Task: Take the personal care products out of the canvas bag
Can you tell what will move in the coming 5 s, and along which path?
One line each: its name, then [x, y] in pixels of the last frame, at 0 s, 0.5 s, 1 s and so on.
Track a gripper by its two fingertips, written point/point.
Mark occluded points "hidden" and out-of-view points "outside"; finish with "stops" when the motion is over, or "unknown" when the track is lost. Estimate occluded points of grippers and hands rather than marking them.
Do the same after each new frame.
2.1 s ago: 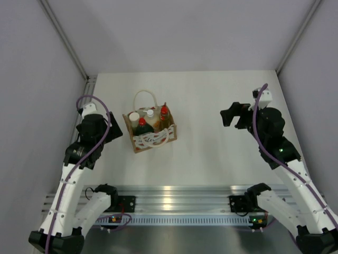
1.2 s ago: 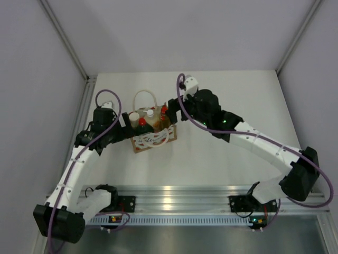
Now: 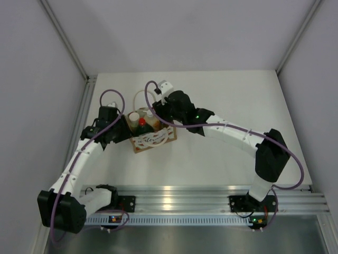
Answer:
yellow bottle with red cap: [165, 122] hidden [165, 122] [165, 122] [165, 122] [165, 122] [165, 121] [164, 118] [167, 109] [184, 99] [205, 104]
right gripper: [163, 120]/[155, 107] [162, 119]/[155, 108] [163, 118]/[157, 107] [164, 117]/[159, 107] [165, 116]/[160, 107] [164, 115]/[161, 107] [164, 115]/[161, 107] [164, 111]/[160, 103] [167, 101]/[162, 93] [184, 89]/[179, 81] [207, 95]/[204, 87]

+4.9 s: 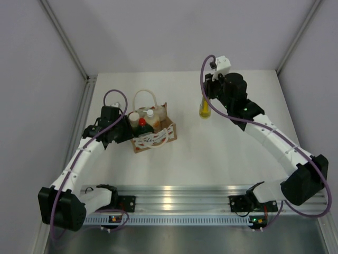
yellow bottle with red cap: [206, 104] [201, 105] [198, 111] stops
right gripper: [208, 95]/[204, 86] [204, 98]/[200, 91] [199, 103]/[195, 96] [190, 109]/[185, 97] [152, 123]/[162, 105] [143, 129]/[150, 110] [141, 129]/[146, 113] [140, 126]/[145, 115] [139, 125]/[144, 116] stops

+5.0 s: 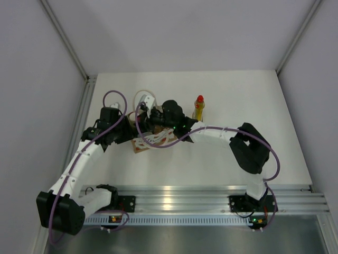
dark green bottle with red cap: [145, 131] [146, 129] [147, 122] [145, 112] [156, 99] [201, 84] [231, 87] [225, 106] [223, 106] [221, 108] [221, 108]
right gripper: [137, 123]/[142, 115] [139, 120]/[144, 113] [141, 112]/[145, 105] [140, 102]/[136, 95] [151, 89]/[147, 83] [202, 70]/[197, 62] [235, 71]/[231, 64] [228, 94]/[223, 87] [226, 95]/[222, 89] [223, 99]/[218, 91] [206, 97]/[200, 83]

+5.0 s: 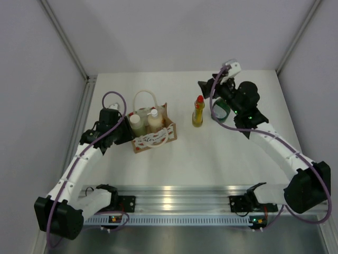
right gripper: [205, 97]/[199, 82] [164, 110]/[170, 96] [154, 116]/[159, 103] [154, 117]/[156, 107] [154, 116]/[155, 108] [153, 116]/[154, 108] [152, 116]/[154, 109] [155, 116]/[158, 110] [155, 116]/[158, 109] [153, 115]/[156, 108] [151, 111]/[154, 104]

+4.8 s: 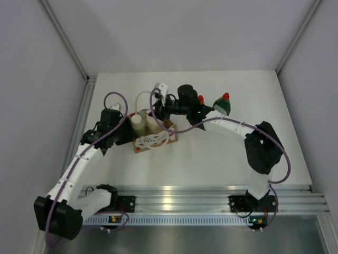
cream pump bottle: [155, 122] [157, 113] [162, 106] [177, 106] [190, 119] [198, 134] [200, 142] stops
right gripper: [151, 114]/[154, 107] [151, 105]/[155, 98] [158, 100]/[155, 94] [174, 101]/[170, 95] [187, 115]/[183, 110] [196, 131]/[192, 126] [199, 139]/[195, 133] [197, 134]/[198, 126] [184, 117]/[194, 106] [155, 113]/[163, 103] [142, 120]/[142, 109]

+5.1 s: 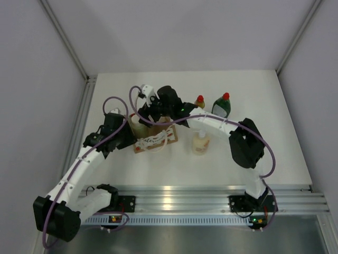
pale green bottle with white cap: [139, 128] [139, 128] [139, 128] [140, 128] [141, 127] [142, 123] [144, 114] [155, 107] [189, 102] [224, 115] [228, 130]
left gripper: [137, 140]/[127, 121] [136, 141]/[126, 122] [136, 141]/[126, 122] [136, 141]/[126, 122] [136, 141]/[126, 122] [136, 140]/[126, 121] [138, 138]/[127, 118] [137, 125]/[123, 104] [130, 126]/[116, 105] [123, 133]/[110, 111] [124, 134]/[111, 113]
right gripper: [140, 122]/[138, 111] [137, 128]/[131, 116] [137, 129]/[132, 118] [137, 130]/[132, 119] [139, 130]/[134, 120] [141, 128]/[136, 119] [144, 122]/[139, 112] [154, 114]/[150, 105] [188, 111]/[184, 99] [220, 118]/[219, 104] [223, 130]/[222, 116]

